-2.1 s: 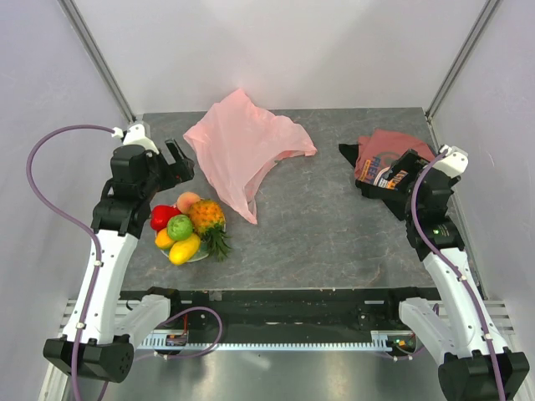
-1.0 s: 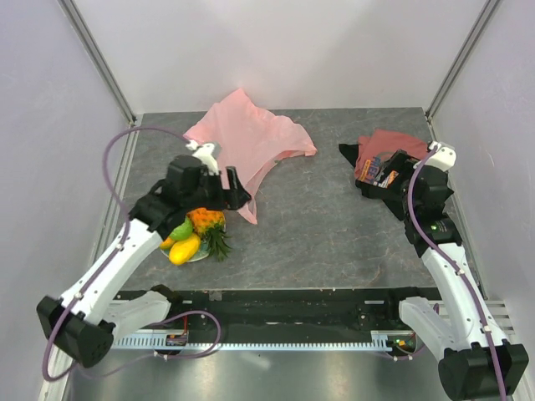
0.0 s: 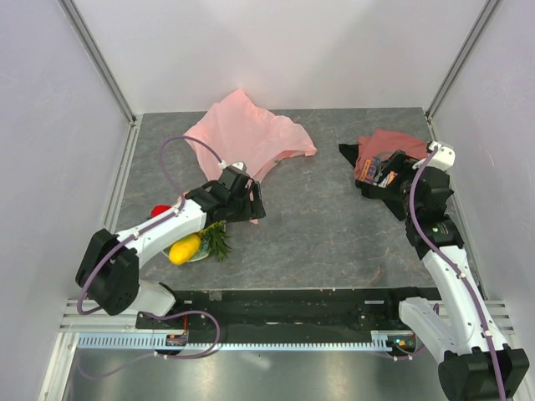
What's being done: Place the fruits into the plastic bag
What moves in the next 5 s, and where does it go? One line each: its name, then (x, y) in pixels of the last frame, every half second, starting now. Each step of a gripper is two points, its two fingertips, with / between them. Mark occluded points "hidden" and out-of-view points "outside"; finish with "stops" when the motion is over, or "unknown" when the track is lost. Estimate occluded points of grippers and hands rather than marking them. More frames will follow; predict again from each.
pink plastic bag: (245, 149) (245, 148) (247, 144) (251, 144) (254, 148) (250, 154) (246, 156) (260, 157) (279, 154) (277, 152) (275, 153)
robot's left gripper: (242, 217)/(264, 213) (248, 207)/(253, 205) (251, 183)/(251, 183) (238, 173)/(238, 173) (242, 170)/(242, 170) (239, 167)/(239, 167) (238, 166)/(238, 166) (232, 149)/(234, 148) (216, 166)/(235, 164) (200, 197)/(222, 192) (209, 198)/(229, 192)
robot's right gripper: (379, 163)/(405, 173) (378, 163)/(405, 173) (356, 169)/(381, 172) (314, 175)/(339, 171) (305, 165)/(328, 160) (300, 165)/(321, 160) (300, 161)/(308, 158) (330, 137)/(330, 137) (330, 155)/(330, 155) (322, 148)/(322, 148) (322, 139)/(322, 139)

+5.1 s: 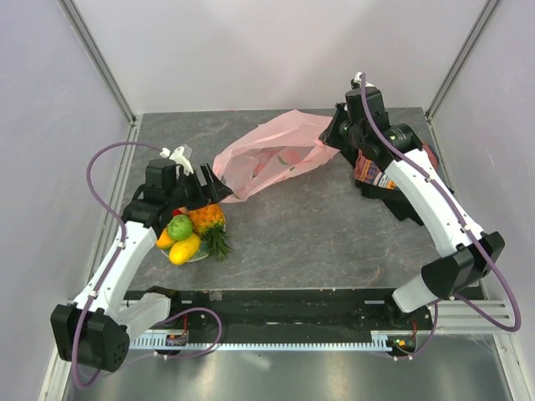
pink plastic bag: (275, 154) (276, 156) (277, 160) (272, 155) (271, 155) (268, 150) (267, 150) stops
robot's left gripper: (211, 197)/(230, 191) (216, 194)/(234, 188) (234, 198)/(234, 198) (234, 159)/(234, 159) (233, 160)/(233, 160) (227, 150)/(227, 150) (226, 150)/(226, 150) (226, 151)/(226, 151) (225, 151)/(225, 151) (223, 153)/(223, 153) (222, 158)/(222, 158)
robot's right gripper: (322, 138)/(322, 138) (323, 136)/(323, 136) (324, 133)/(324, 133) (326, 140)/(337, 143) (310, 139)/(330, 138) (217, 225)/(232, 212) (216, 251)/(230, 238) (219, 248)/(230, 239) (191, 237)/(208, 219) (169, 238)/(186, 213) (168, 241)/(182, 215)

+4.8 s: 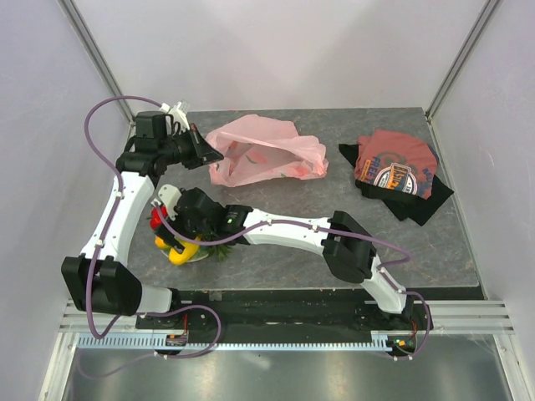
pink plastic bag: (263, 150) (263, 151) (263, 152) (263, 152) (263, 152) (261, 154) (260, 159) (264, 163) (267, 163) (266, 164) (271, 165)
green round fruit: hidden hidden hidden hidden (195, 221) (248, 186) (259, 168) (249, 164) (255, 155) hidden hidden
robot's left gripper: (222, 156)/(222, 156) (222, 158)/(222, 158) (222, 159)/(222, 159) (222, 160)/(222, 160) (221, 159)/(221, 159) (221, 163)/(221, 163) (222, 174)/(222, 174) (225, 176)/(225, 176) (231, 174)/(231, 174) (233, 158)/(233, 158) (233, 159)/(233, 159)
robot's right gripper: (166, 242)/(181, 216) (172, 242)/(185, 216) (175, 241)/(186, 216) (176, 238)/(185, 218) (191, 235)/(203, 214) (246, 189)/(264, 177) (255, 170)/(274, 165) (242, 163)/(261, 161) (249, 154)/(268, 154) (284, 162)/(303, 162) (294, 168)/(314, 168)

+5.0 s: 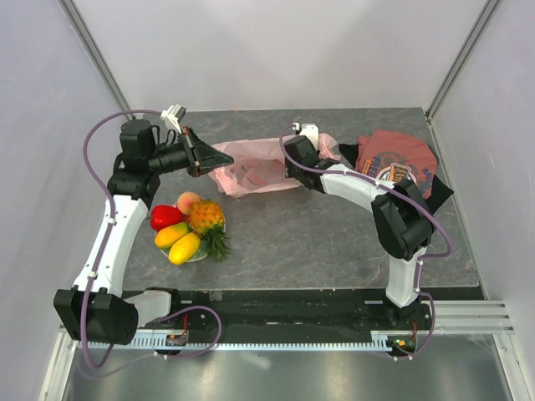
pink plastic bag: (271, 165) (271, 164) (268, 163) (267, 165) (269, 171) (263, 173) (259, 175) (258, 173) (256, 177) (257, 184) (257, 184)
robot's left gripper: (233, 159)/(233, 159) (233, 162)/(233, 162) (233, 162)/(233, 162) (232, 161)/(232, 161) (232, 160)/(232, 160) (232, 162)/(232, 162) (230, 164)/(230, 164) (242, 165)/(242, 165) (236, 173)/(236, 173) (237, 161)/(237, 161) (238, 151)/(238, 151)
robot's right gripper: (294, 168)/(314, 168) (280, 171)/(306, 168) (264, 156)/(287, 152) (259, 160)/(280, 153) (236, 190)/(255, 182) (224, 194)/(241, 184) (230, 184)/(240, 178) (203, 197)/(213, 194) (227, 132)/(222, 136) (221, 141)/(232, 139) (189, 220)/(205, 204)

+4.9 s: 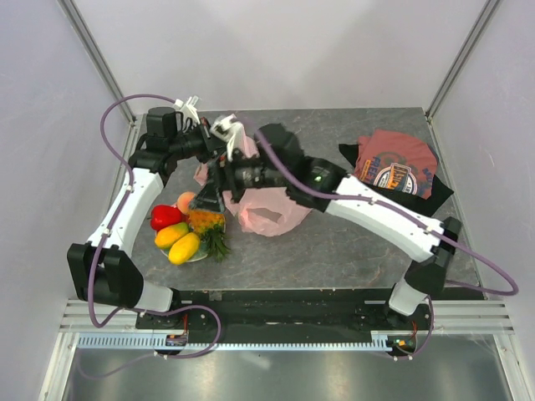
pink plastic bag: (257, 184) (258, 183) (260, 181) (260, 180) (260, 180) (260, 180) (260, 180) (260, 180) (262, 180) (267, 179) (271, 178)
small pineapple: (210, 226) (210, 226) (210, 226) (210, 226) (210, 226) (209, 226) (207, 226) (205, 225) (212, 220) (233, 201) (254, 183)
robot's left gripper: (239, 150)/(239, 150) (234, 150)/(234, 150) (234, 152)/(234, 152) (235, 152)/(235, 152) (235, 152)/(235, 152) (235, 152)/(235, 152) (235, 152)/(235, 152) (236, 153)/(236, 153) (237, 149)/(237, 149) (237, 150)/(237, 150) (242, 162)/(242, 162)
robot's right gripper: (191, 204)/(205, 188) (209, 243)/(223, 228) (221, 259)/(233, 244) (220, 254)/(229, 242) (223, 251)/(228, 245) (227, 245)/(227, 245) (229, 234)/(229, 234) (231, 239)/(231, 239) (239, 234)/(239, 234) (263, 209)/(263, 209) (279, 193)/(279, 193)

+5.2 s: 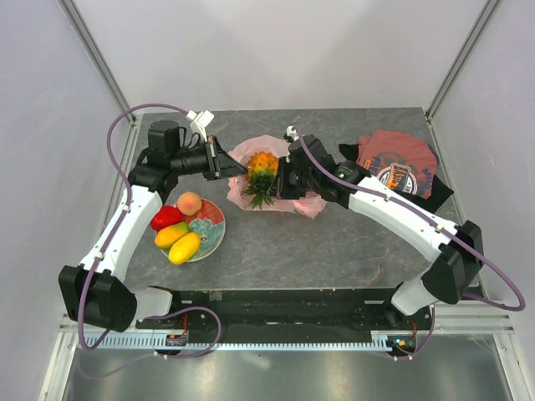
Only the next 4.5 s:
pink plastic bag: (273, 178) (271, 178) (276, 169) (282, 158) (280, 162) (275, 165) (271, 164) stops
small pineapple: (262, 176) (257, 184) (265, 175) (274, 168) (278, 171) (277, 174) (275, 173) stops
robot's left gripper: (247, 170)/(247, 170) (248, 167)/(248, 167) (250, 172)/(250, 172) (256, 170)/(256, 170) (256, 168)/(256, 168) (255, 165)/(255, 165) (247, 158)/(247, 158) (245, 155)/(245, 155) (243, 152)/(243, 152) (242, 151)/(242, 151)
robot's right gripper: (269, 194)/(269, 194) (261, 200)/(261, 200) (269, 184)/(269, 184) (270, 175)/(270, 175) (276, 179)/(276, 179) (266, 183)/(286, 183) (265, 172)/(288, 170) (268, 165)/(293, 161) (298, 175)/(325, 172) (303, 185)/(321, 180)

